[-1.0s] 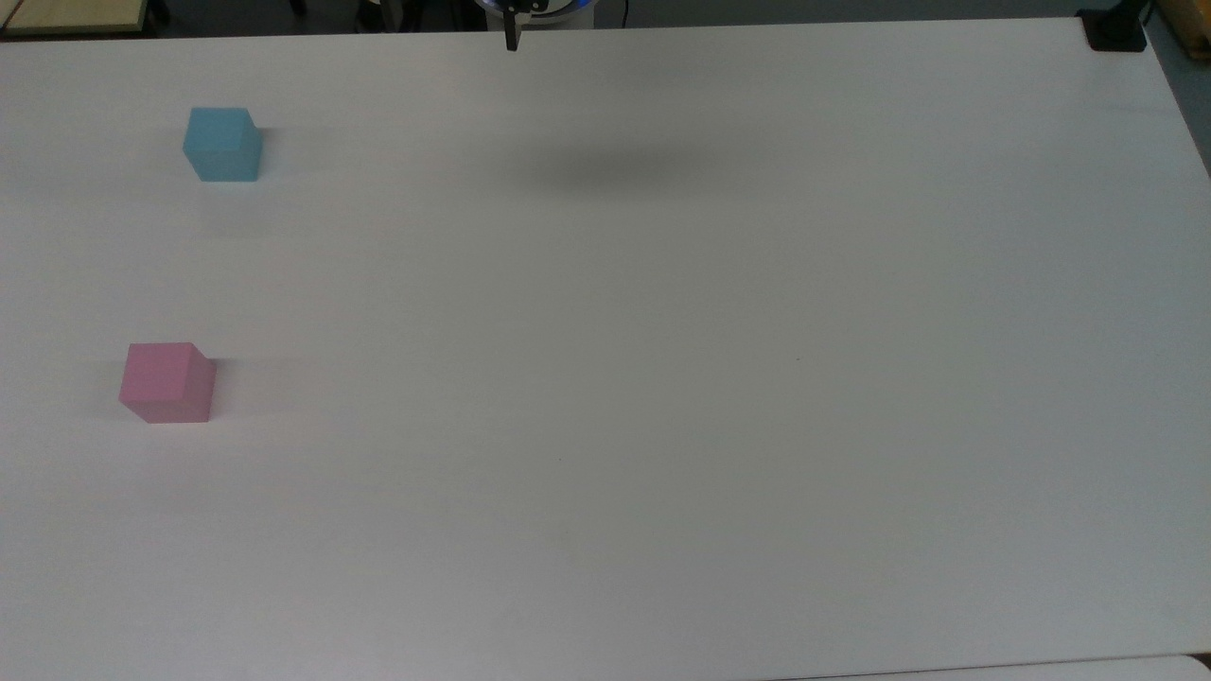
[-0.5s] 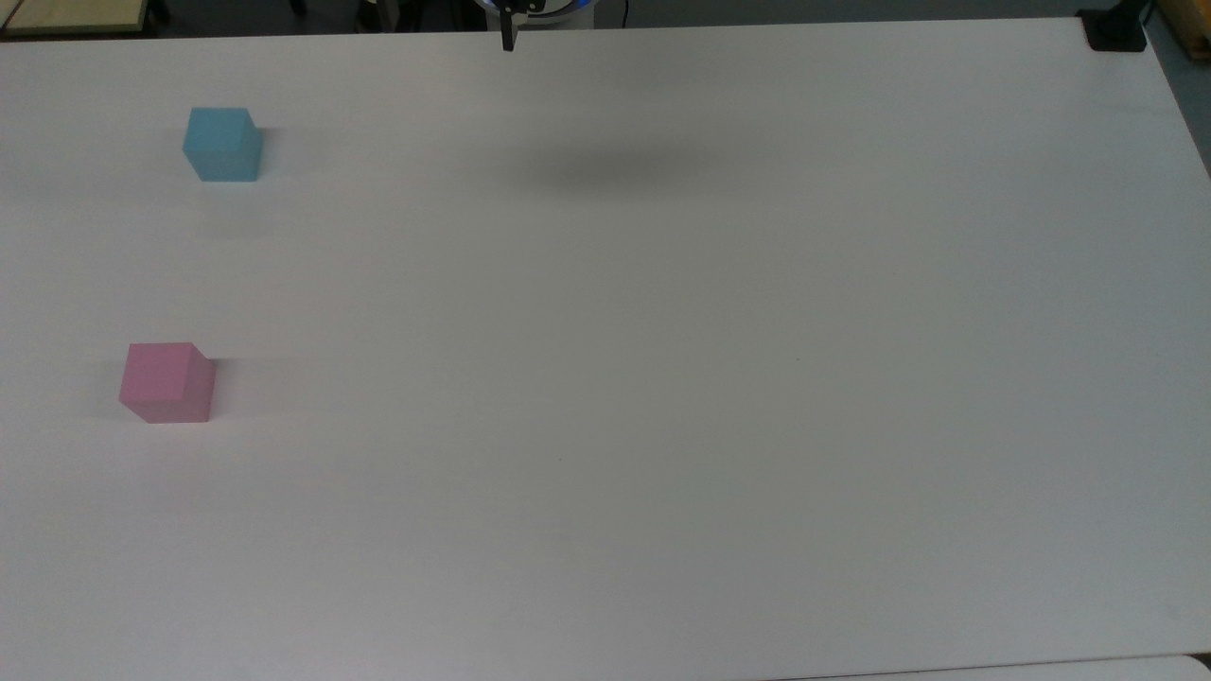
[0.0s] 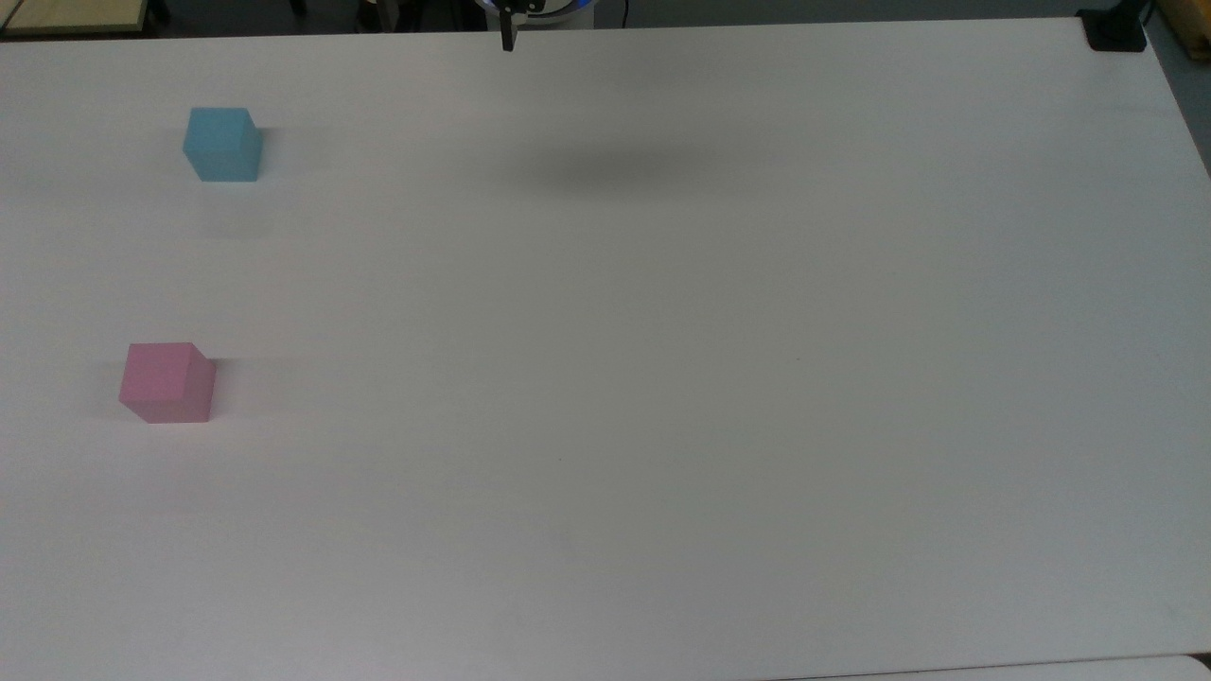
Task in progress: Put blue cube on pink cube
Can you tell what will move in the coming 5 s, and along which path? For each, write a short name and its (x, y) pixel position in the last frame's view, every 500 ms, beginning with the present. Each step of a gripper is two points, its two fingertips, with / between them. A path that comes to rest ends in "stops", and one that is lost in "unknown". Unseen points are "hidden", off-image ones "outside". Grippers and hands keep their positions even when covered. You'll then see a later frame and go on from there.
blue cube: (223, 144) (223, 144) (223, 144) (223, 144) (223, 144) (223, 144) (223, 144) (223, 144) (218, 144) (186, 96) (149, 40)
gripper: (395, 24)/(503, 42) (394, 24)/(502, 42) (375, 18)/(483, 38) outside outside (95, 45)/(184, 49) (181, 122)/(259, 125) (174, 134)/(252, 139) (198, 151)/(251, 154) (164, 114)/(219, 118) outside

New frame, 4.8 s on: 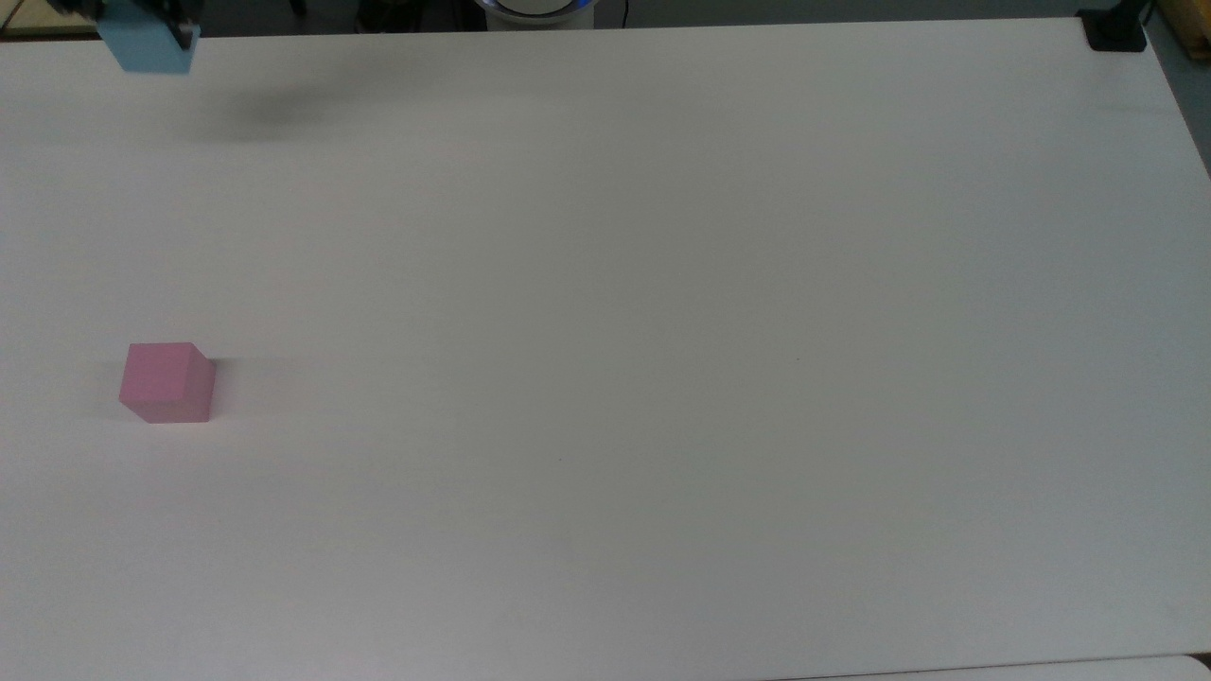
blue cube: (148, 32) (151, 50) (155, 73) (149, 200) (152, 289) (151, 331) (144, 347) (145, 354) stops
gripper: (123, 36)/(185, 41) outside (128, 74)/(197, 75) (118, 201)/(186, 205) (129, 304)/(195, 309) (121, 334)/(186, 339) (115, 346)/(180, 352) (111, 350)/(178, 356) (92, 356)/(183, 365) (43, 301)/(151, 315) (182, 196)/(299, 213)

